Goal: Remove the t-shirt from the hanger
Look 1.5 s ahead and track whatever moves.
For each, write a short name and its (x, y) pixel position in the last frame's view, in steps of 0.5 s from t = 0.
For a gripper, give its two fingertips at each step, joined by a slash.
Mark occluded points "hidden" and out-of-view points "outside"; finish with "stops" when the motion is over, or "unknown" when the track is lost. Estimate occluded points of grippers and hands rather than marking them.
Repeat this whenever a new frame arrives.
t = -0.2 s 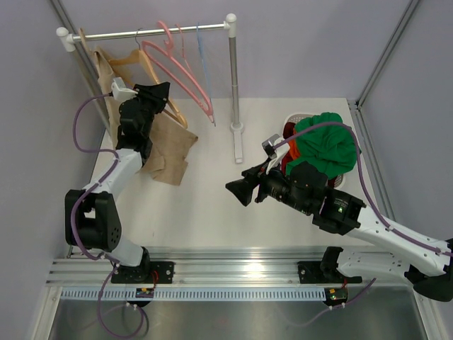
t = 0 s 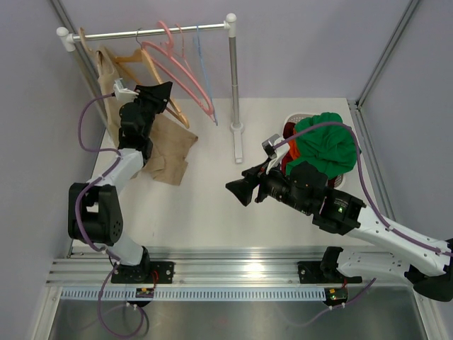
tan t-shirt: (145, 124) (140, 120) (132, 119) (132, 119)
wooden hanger: (154, 83) (166, 78) (156, 81) (161, 81)
robot's left gripper: (168, 85)/(169, 83) (169, 100)/(176, 87) (157, 134)/(172, 130) (152, 176)/(173, 186)
robot's right gripper: (227, 184)/(242, 172) (227, 183)/(243, 171) (233, 176)/(255, 164) (266, 178)/(288, 170)

